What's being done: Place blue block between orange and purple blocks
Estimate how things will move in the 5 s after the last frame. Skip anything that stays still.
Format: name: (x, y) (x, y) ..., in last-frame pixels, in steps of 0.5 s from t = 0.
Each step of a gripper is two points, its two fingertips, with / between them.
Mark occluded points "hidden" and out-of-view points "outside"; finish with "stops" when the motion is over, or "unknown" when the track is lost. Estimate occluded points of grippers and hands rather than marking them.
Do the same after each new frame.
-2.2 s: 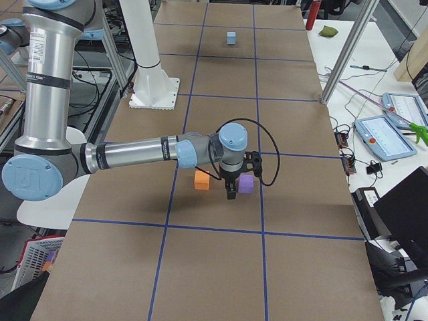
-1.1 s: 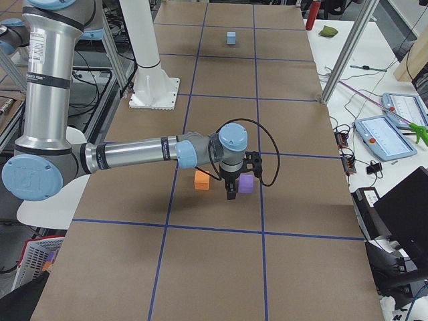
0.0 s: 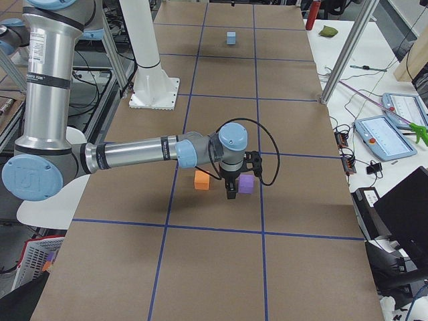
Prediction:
light blue block: (231, 38) (231, 38) (231, 38) (231, 38) (231, 38) (233, 39) (235, 43) (232, 57) (227, 71) (222, 96) (222, 102)
robot's left gripper: outside/(232, 5) (233, 16)/(232, 21) (230, 26)/(230, 32) (230, 30)/(230, 36) (229, 33)/(229, 39) (230, 37)/(231, 41) (236, 39)/(236, 43) (230, 57)/(230, 60) (224, 77)/(224, 82) (220, 96)/(220, 101) (220, 103)/(220, 109)

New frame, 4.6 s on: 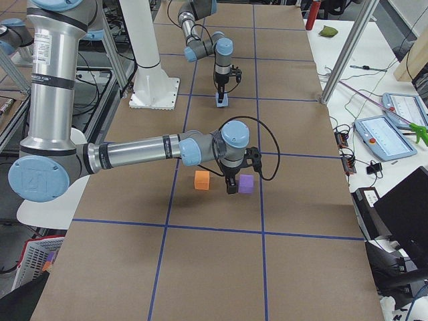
light blue block: (221, 100) (222, 103) (222, 106) stops
robot's left gripper: (220, 98)/(220, 103) (220, 104)/(220, 110) (225, 97)/(225, 107) (232, 76)/(233, 84) (231, 53)/(231, 60) stops
robot's right gripper: (226, 171)/(229, 191) (225, 168)/(229, 188) (228, 153)/(228, 171) (231, 127)/(229, 143) (227, 107)/(224, 122) (220, 102)/(217, 115) (219, 100)/(216, 113) (221, 99)/(219, 112) (222, 100)/(221, 112) (223, 101)/(223, 113) (223, 103)/(223, 114)

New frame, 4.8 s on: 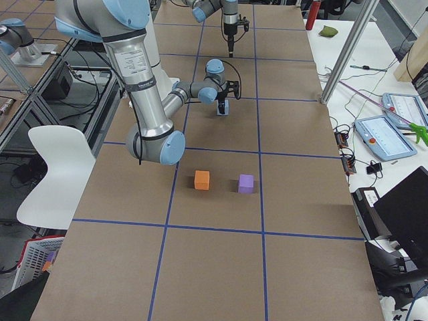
light blue block: (223, 107) (227, 110) (228, 122) (222, 151) (219, 171) (222, 175) (225, 179) stops
robot's left gripper: (230, 50)/(230, 57) (230, 50)/(230, 57) (233, 47)/(233, 54) (238, 37)/(237, 44) (239, 26)/(237, 33) (238, 24)/(236, 30) stops
robot's right gripper: (223, 102)/(223, 114) (225, 101)/(225, 109) (230, 117)/(229, 126) (221, 150)/(220, 160) (220, 170)/(219, 180) (224, 171)/(224, 182) (227, 175)/(226, 185) stops

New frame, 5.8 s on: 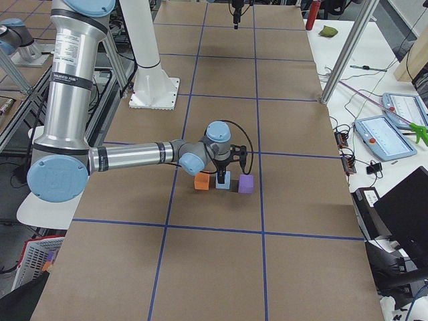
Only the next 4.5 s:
robot's left gripper: (238, 22)/(235, 29) (238, 17)/(236, 24) (242, 3)/(238, 9) outside outside outside outside outside outside outside
robot's right gripper: (224, 164)/(223, 182) (228, 165)/(225, 185) (233, 176)/(232, 198) (244, 172)/(245, 195) (250, 164)/(251, 185) (249, 168)/(250, 189) (249, 169)/(251, 190) (250, 168)/(251, 190) (251, 160)/(253, 182) (248, 161)/(251, 182)

